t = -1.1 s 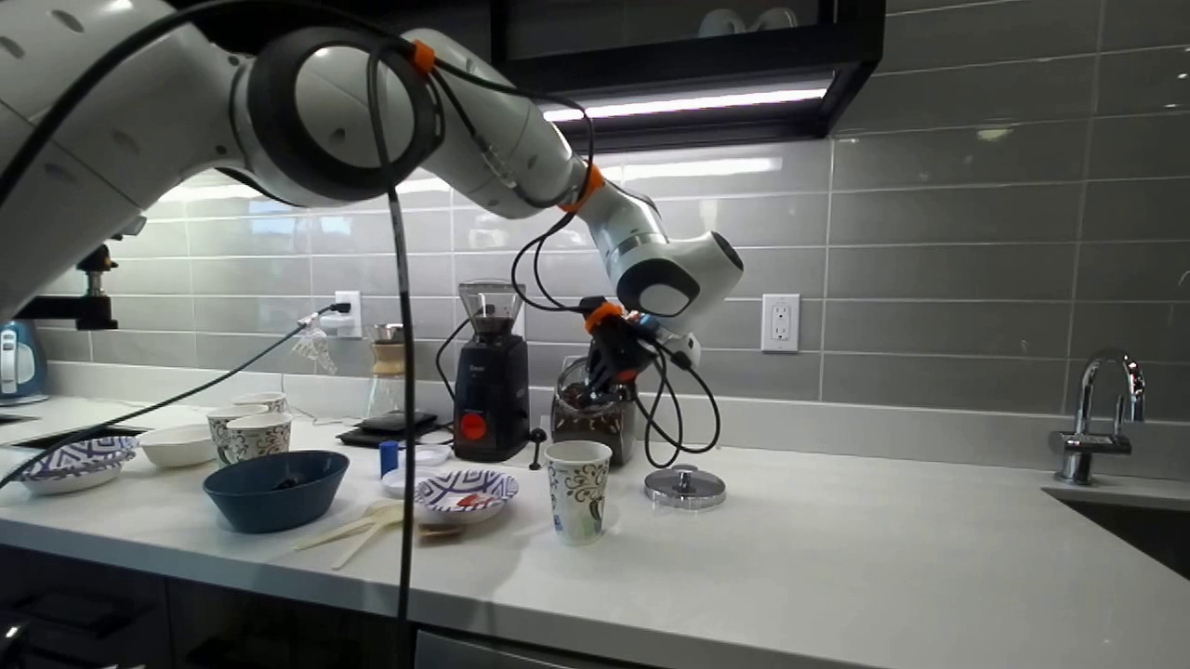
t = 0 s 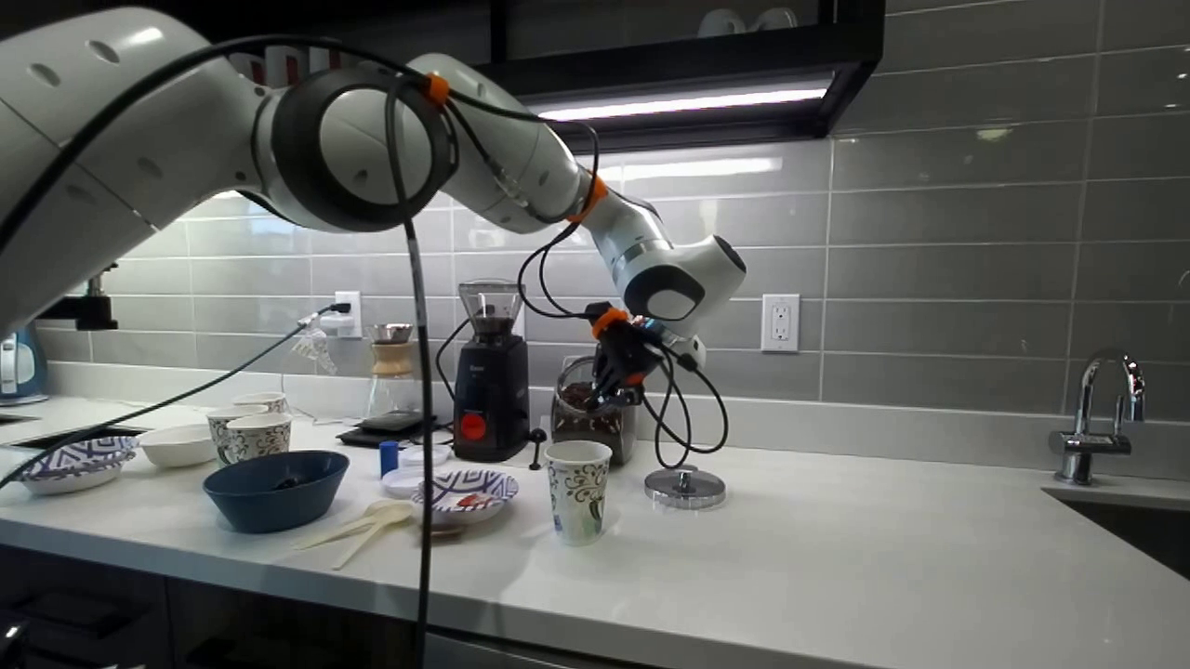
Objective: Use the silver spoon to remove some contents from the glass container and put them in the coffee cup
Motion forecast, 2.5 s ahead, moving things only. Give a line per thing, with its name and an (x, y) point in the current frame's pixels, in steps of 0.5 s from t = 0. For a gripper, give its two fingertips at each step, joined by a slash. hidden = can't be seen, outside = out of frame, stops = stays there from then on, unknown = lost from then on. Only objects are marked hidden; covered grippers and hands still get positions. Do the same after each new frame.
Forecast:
gripper: (590, 405)/(589, 403) (594, 407)/(589, 395) (599, 401)/(584, 370) (615, 404)/(589, 367) (639, 381)/(595, 357) (605, 309)/(556, 310)

